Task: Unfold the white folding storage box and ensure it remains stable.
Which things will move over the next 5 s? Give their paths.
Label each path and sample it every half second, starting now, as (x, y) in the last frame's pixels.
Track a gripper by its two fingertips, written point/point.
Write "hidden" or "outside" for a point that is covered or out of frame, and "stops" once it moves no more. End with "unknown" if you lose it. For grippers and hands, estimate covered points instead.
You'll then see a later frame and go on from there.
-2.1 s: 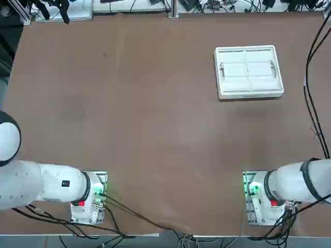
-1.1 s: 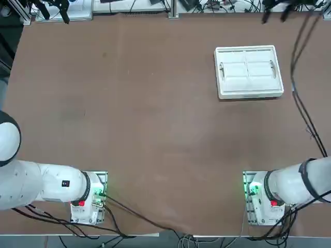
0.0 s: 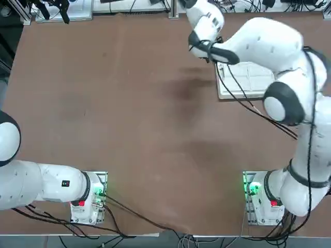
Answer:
right gripper: (208, 63)/(221, 60) (212, 68)/(223, 66) (214, 70)/(224, 68) (215, 71)/(224, 69) (216, 71)/(224, 69) (217, 72)/(224, 70) (217, 72)/(223, 70) (217, 72)/(222, 71) (217, 72)/(222, 71) (217, 70)/(222, 69) (219, 67)/(223, 66)

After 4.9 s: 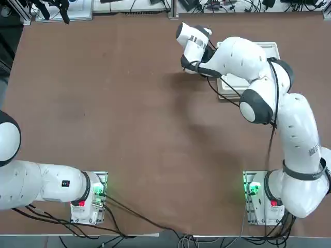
white folding storage box: (250, 71) (252, 67) (253, 65) (254, 63) (255, 61) (256, 59) stops
right gripper: (218, 68)/(223, 67) (220, 63)/(224, 62) (221, 59)/(225, 58) (222, 56)/(226, 55) (223, 52)/(228, 51) (224, 50)/(228, 49) (224, 49)/(229, 48) stops

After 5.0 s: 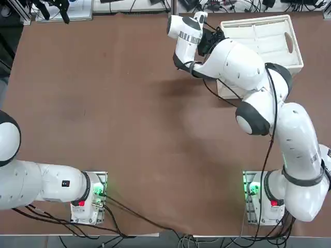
right gripper: (225, 48)/(230, 47) (225, 47)/(230, 46) (226, 47)/(230, 46) (226, 47)/(230, 46) (224, 46)/(229, 44) (221, 44)/(227, 41) (219, 42)/(225, 38) (218, 39)/(223, 33) (226, 24)/(230, 20) (238, 32)/(241, 28) (238, 47)/(240, 44)

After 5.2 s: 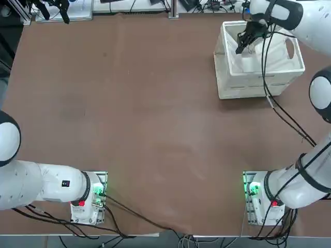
right gripper: (237, 54)/(240, 52) (233, 60)/(234, 57) (230, 63)/(231, 59) (231, 64)/(231, 60) (235, 64)/(234, 61) (245, 65)/(243, 62) (261, 69)/(258, 67) (271, 70)/(268, 69) (275, 69)/(273, 68) (280, 68)/(278, 66) (278, 51)/(275, 51)

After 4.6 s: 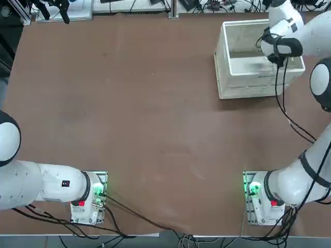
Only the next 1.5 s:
right gripper: (281, 67)/(279, 66) (279, 45)/(278, 45) (282, 25)/(290, 25) (285, 17)/(302, 17)

